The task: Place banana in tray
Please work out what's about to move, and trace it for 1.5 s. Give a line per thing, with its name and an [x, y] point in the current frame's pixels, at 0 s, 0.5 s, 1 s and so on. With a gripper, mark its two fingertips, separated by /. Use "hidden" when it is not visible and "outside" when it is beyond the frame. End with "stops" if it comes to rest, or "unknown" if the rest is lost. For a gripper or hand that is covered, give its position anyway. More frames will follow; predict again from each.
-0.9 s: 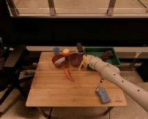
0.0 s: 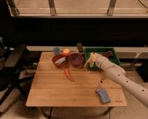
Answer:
robot's right gripper: [92, 53]/[95, 52] [97, 48]/[100, 48] [94, 45]/[100, 44] [98, 41]/[110, 38]

